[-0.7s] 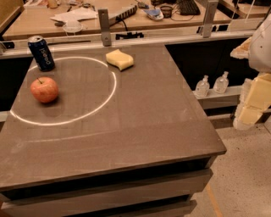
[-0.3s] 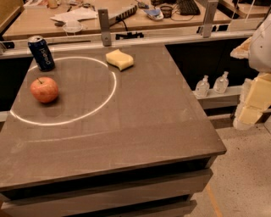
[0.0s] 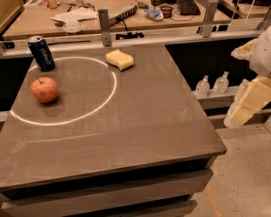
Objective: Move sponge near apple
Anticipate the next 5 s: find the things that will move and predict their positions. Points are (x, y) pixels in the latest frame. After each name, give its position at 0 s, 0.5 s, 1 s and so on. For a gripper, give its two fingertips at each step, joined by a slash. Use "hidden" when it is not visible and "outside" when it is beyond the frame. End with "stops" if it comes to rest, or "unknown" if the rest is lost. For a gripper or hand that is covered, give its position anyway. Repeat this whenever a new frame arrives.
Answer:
robot gripper: (228, 125)/(232, 53) (208, 115)/(226, 48) (193, 111)/(219, 50) (177, 107)/(208, 55) (158, 98)/(192, 59) (144, 87)/(177, 52) (131, 76)/(161, 46) (121, 75)/(150, 48) (111, 74)/(141, 51) (113, 71)/(134, 55) (114, 66)/(128, 53)

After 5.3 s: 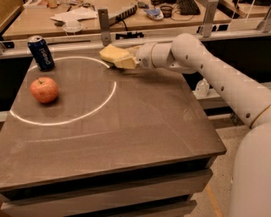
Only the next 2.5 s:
yellow sponge: (115, 55) (103, 58) (90, 85) (83, 98) (78, 103) (78, 102)
robot gripper: (114, 63)/(125, 50) (108, 65)/(113, 50) (100, 89)/(97, 73) (94, 100)/(89, 84) (91, 105)/(85, 88) (93, 108)/(86, 78)

